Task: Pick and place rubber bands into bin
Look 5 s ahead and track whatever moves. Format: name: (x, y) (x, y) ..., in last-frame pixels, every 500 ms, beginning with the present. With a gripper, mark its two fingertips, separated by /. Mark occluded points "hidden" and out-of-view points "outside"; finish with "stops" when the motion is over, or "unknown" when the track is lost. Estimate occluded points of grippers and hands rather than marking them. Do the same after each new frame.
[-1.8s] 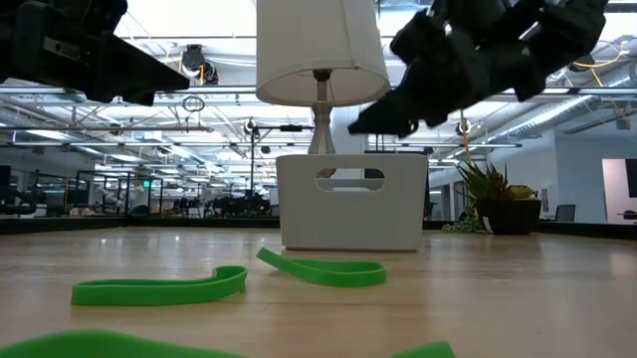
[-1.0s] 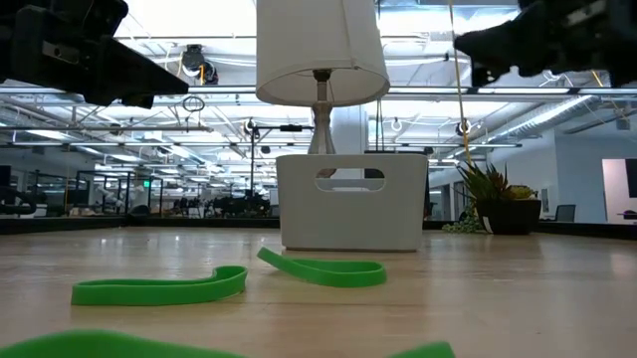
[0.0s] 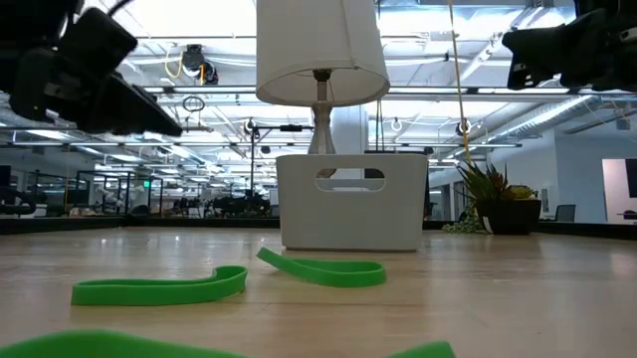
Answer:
green rubber band: (322, 270) (322, 270) (322, 270) (322, 270) (321, 178) (315, 87) (286, 85) (256, 82) (302, 89) (353, 137) hidden
robot's left gripper: (180, 128)/(178, 128) (203, 116)/(202, 116) (291, 173)/(276, 178) (309, 255)/(277, 280) (276, 303)/(274, 304) (288, 47)/(288, 47) outside (225, 55)/(225, 55) (298, 64)/(298, 64) (362, 125)/(362, 125) (363, 140)/(365, 137)
robot's right gripper: (507, 42)/(507, 42) (525, 34)/(525, 34) (527, 14)/(527, 14) (527, 9)/(527, 9) stops

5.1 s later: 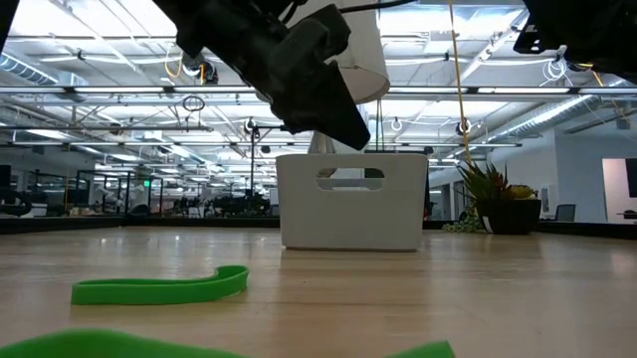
green rubber band: (161, 287) (161, 287) (161, 287) (161, 287) (161, 287) (174, 285) (187, 282) (210, 149) (183, 104) (173, 115) hidden
robot's left gripper: (361, 142)/(364, 138) (368, 102)/(367, 89) (311, 53)/(309, 51) (189, 138)/(181, 134) (184, 252)/(143, 251) (170, 301)/(93, 333) (151, 355)/outside (209, 149)/(208, 149) (191, 73)/(191, 73) (163, 102)/(163, 102) (227, 78)/(227, 78)
robot's right gripper: (526, 4)/(526, 4) (526, 5)/(526, 5) (515, 16)/(515, 16) stops

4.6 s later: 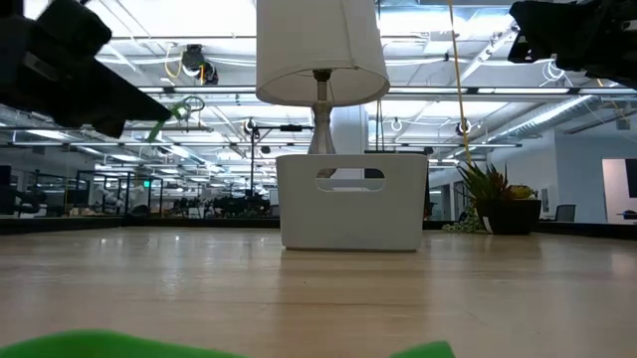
robot's left gripper: (167, 111)/(167, 111) (249, 69)/(249, 69) (344, 105)/(344, 105) (355, 143)/(355, 141) (349, 131)/(341, 127) (260, 137)/(259, 137) (184, 86)/(183, 86) (149, 117)/(146, 116) (155, 116)/(151, 116) (166, 118)/(160, 117) (167, 117)/(160, 116)
robot's right gripper: (513, 17)/(513, 17) (514, 14)/(514, 14) (513, 15)/(513, 15) (513, 15)/(513, 15) (513, 16)/(513, 16) (512, 22)/(512, 22) (470, 3)/(470, 3) outside outside (196, 102)/(175, 123) (169, 197)/(152, 205)

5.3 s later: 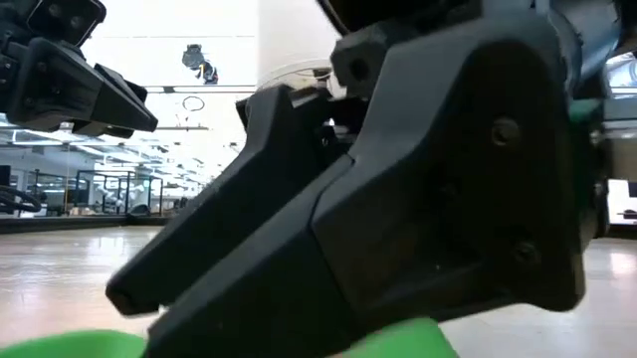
green rubber band: (221, 348) (214, 343) (253, 224) (293, 105) (330, 19) (358, 63) (386, 107) hidden hidden hidden hidden
robot's left gripper: (154, 123)/(145, 121) (151, 124)/(143, 122) (151, 124)/(143, 122) (147, 131)/(139, 130) (132, 128)/(122, 126) (119, 51)/(108, 49) (146, 67)/(138, 65) (143, 74)/(135, 72) (131, 74)/(121, 72) (140, 89)/(133, 87) (196, 46)/(195, 46)
robot's right gripper: (196, 270)/(173, 242) (210, 323)/(177, 273) (181, 309)/(180, 307) outside (307, 4)/(307, 4) (433, 44)/(433, 44) (374, 81)/(374, 81) (353, 136)/(353, 137) (360, 91)/(358, 100) (449, 26)/(449, 26) (494, 31)/(494, 31)

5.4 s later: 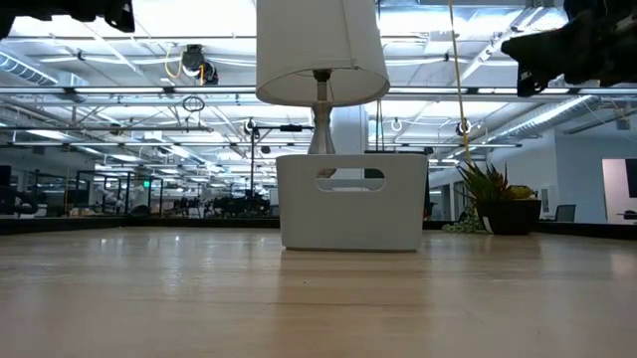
robot's left gripper: outside outside (136, 48)/(136, 48) (127, 70)/(127, 70) (134, 83)/(127, 80) stops
robot's right gripper: (506, 40)/(506, 40) (508, 60)/(508, 60) (510, 57)/(510, 57) (500, 93)/(500, 93) stops

